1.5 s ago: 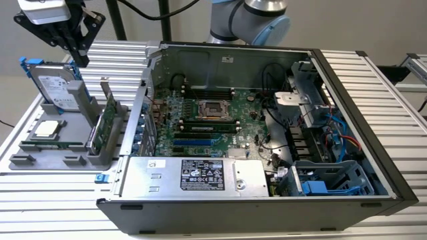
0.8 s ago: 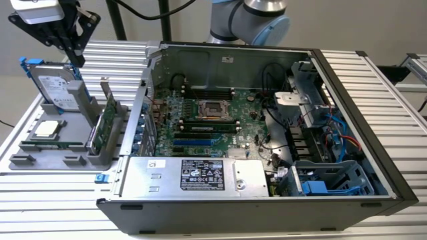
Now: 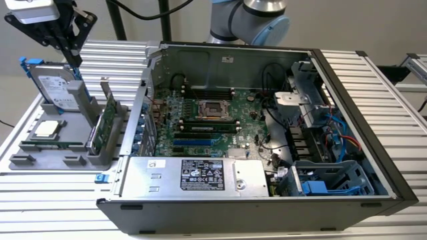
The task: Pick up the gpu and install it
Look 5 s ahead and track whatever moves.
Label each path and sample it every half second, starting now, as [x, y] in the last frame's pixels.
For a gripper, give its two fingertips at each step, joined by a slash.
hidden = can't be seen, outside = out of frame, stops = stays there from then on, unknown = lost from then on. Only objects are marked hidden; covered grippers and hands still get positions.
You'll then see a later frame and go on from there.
gripper: [76, 65]/[76, 65] [76, 65]/[76, 65] [76, 65]/[76, 65] [97, 60]/[48, 58] [96, 60]/[48, 58] [96, 61]/[48, 58] [97, 62]/[49, 59] [97, 64]/[49, 61] [97, 66]/[50, 63] [97, 68]/[49, 65] [97, 70]/[50, 67]

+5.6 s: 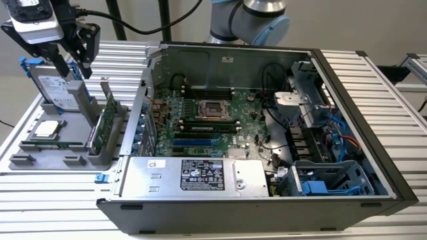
gripper: [97, 72]/[50, 69] [98, 74]/[50, 71] [98, 76]/[50, 72] [98, 77]/[50, 74] [98, 79]/[51, 75] [97, 80]/[51, 76] [98, 81]/[51, 77] [98, 82]/[51, 78] stops

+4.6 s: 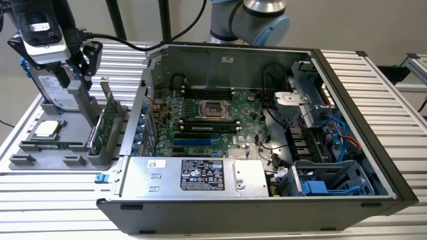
gripper: [98, 85]/[51, 80] [98, 85]/[52, 81] [98, 86]/[52, 81] [98, 86]/[52, 82] [98, 87]/[52, 82] [98, 87]/[53, 83] [99, 87]/[53, 83] [99, 88]/[53, 84] [99, 90]/[54, 85] stops

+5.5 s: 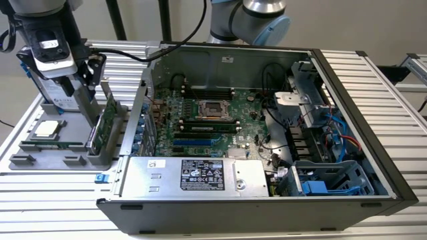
gripper: [101, 94]/[57, 90] [104, 94]/[60, 91] [105, 95]/[60, 93] [105, 94]/[60, 95] [105, 95]/[60, 96] [107, 97]/[62, 98] [108, 100]/[64, 101] [109, 104]/[65, 104] [110, 107]/[67, 107] [112, 110]/[69, 109] [112, 112]/[70, 111]

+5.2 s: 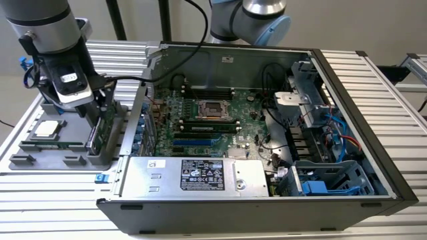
gripper: [112, 113]/[70, 112] [113, 115]/[72, 113] [114, 117]/[73, 115] [115, 119]/[74, 117] [115, 121]/[75, 118] [115, 122]/[75, 120] [115, 123]/[76, 121] [116, 125]/[77, 123] stops

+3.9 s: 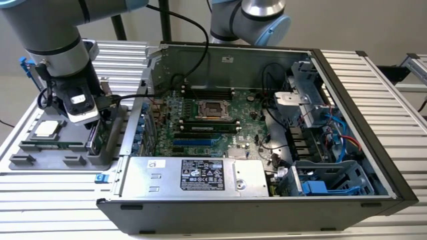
gripper: [116, 126]/[78, 124] [117, 126]/[78, 124] [117, 125]/[78, 124] [117, 125]/[78, 124] [116, 125]/[77, 124] [116, 125]/[77, 124] [116, 125]/[77, 124] [116, 125]/[77, 124] [98, 128]/[98, 128] stops

